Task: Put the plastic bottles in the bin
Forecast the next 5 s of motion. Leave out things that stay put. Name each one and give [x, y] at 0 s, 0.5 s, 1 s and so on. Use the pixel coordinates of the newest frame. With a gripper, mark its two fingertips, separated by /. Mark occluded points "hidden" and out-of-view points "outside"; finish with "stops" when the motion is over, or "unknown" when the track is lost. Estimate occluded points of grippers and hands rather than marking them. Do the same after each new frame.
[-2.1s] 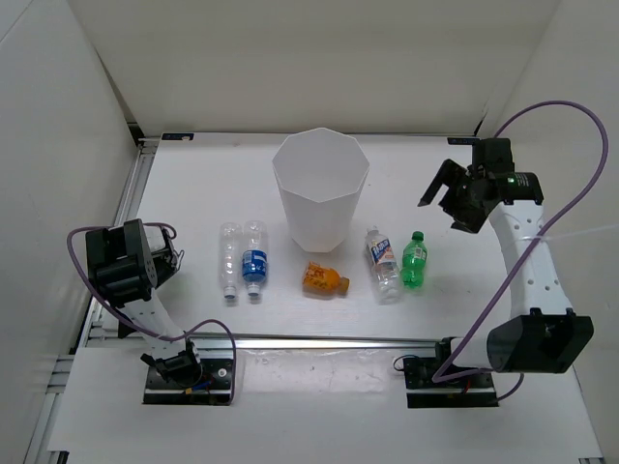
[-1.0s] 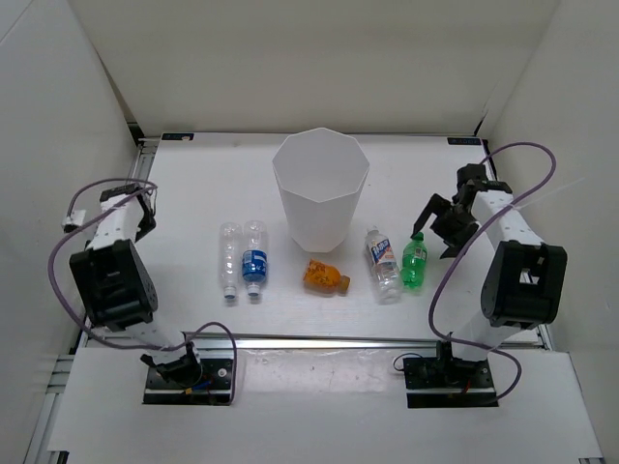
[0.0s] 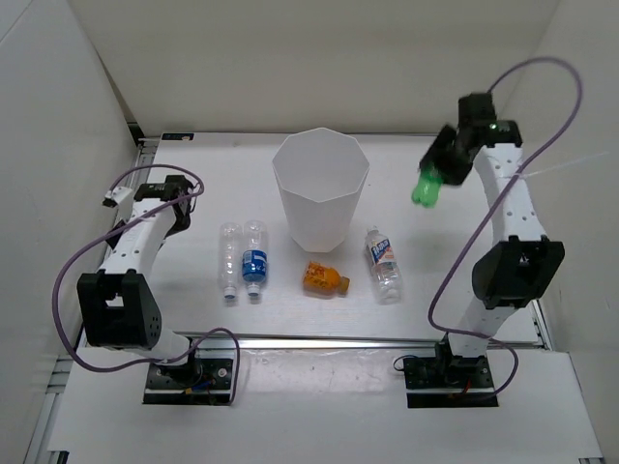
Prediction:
green bottle: [429, 181] [364, 141] [322, 202] [320, 218] [320, 218] [320, 218] [320, 218] [320, 218] hidden hidden hidden
clear bottle with white, blue and orange label: [383, 264] [383, 264] [383, 264] [383, 264] [386, 264] [395, 228] [381, 151] [316, 164] [321, 188] [324, 201] [324, 201]
clear unlabelled bottle: [230, 261] [230, 261] [230, 261] [230, 261] [230, 261] [230, 261] [230, 261] [230, 261] [230, 261] [226, 252] [214, 223]
robot's left gripper: [121, 268]/[140, 245] [142, 259]/[167, 241] [146, 256]/[173, 240] [154, 255]/[183, 241] [163, 264]/[197, 249] [168, 267]/[203, 254] [179, 267]/[212, 256] [194, 256]/[228, 247] [206, 255]/[237, 244] [215, 263]/[243, 253] [206, 232]/[223, 219]
robot's right gripper: [420, 171]/[439, 184] [325, 130]/[343, 140] [330, 127]/[358, 143] [380, 216]/[411, 229] [371, 258]/[403, 263] [386, 262]/[406, 266] [374, 120]/[394, 126] [320, 153]/[351, 158] [349, 139]/[382, 142] [352, 151]/[384, 155] [359, 150]/[391, 156]

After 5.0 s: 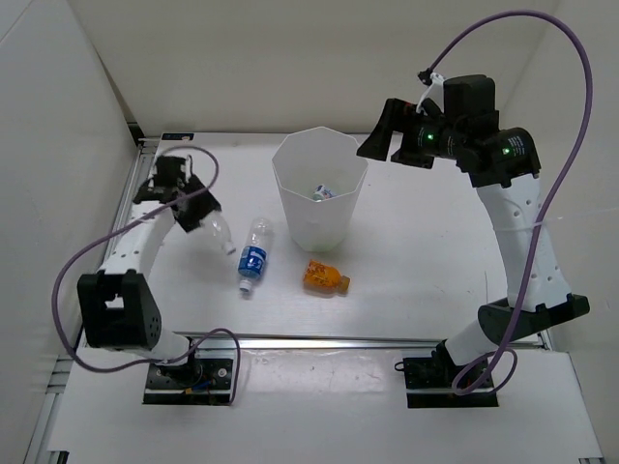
clear unlabelled bottle: [213, 221] [261, 98] [331, 164] [337, 167] [337, 167] [339, 166] [339, 166] stops
clear bottle with blue label: [254, 254] [241, 253] [245, 254] [251, 255] [254, 256] [253, 259] [238, 148] [282, 126] [301, 165] [300, 180] [300, 180]
robot's left gripper: [203, 222]/[220, 208] [258, 77]/[275, 64] [315, 136]/[346, 131] [200, 181]/[235, 173] [231, 238]/[261, 239] [247, 254]/[269, 256] [227, 156]/[252, 153] [286, 96]/[310, 93] [267, 113]/[301, 109] [189, 211]/[224, 201] [175, 232]/[210, 220]
robot's right gripper: [359, 151]/[390, 157] [364, 157]/[394, 165] [389, 156]/[419, 167] [385, 157]/[413, 168] [380, 158]/[407, 170] [380, 162]/[407, 173] [380, 166]/[408, 178] [379, 167]/[406, 180] [382, 191]/[414, 197] [322, 282]/[346, 253] [310, 296]/[324, 267]

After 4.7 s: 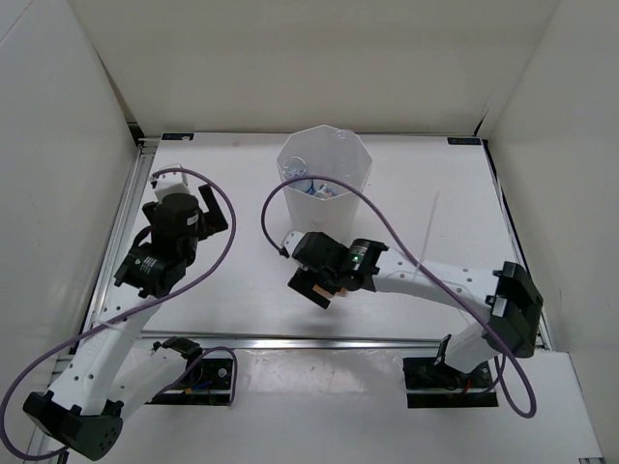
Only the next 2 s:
small orange bottle: [324, 282] [322, 284] [318, 288] [278, 211] [335, 189]
robot's left gripper: [181, 219]/[217, 209] [170, 240]/[205, 226] [167, 248]/[202, 235] [159, 248]/[195, 233] [159, 248]/[195, 233]
robot's right gripper: [319, 293]/[337, 262] [310, 294]/[324, 266] [308, 292]/[320, 273] [259, 225]/[277, 204] [325, 147]/[357, 134]

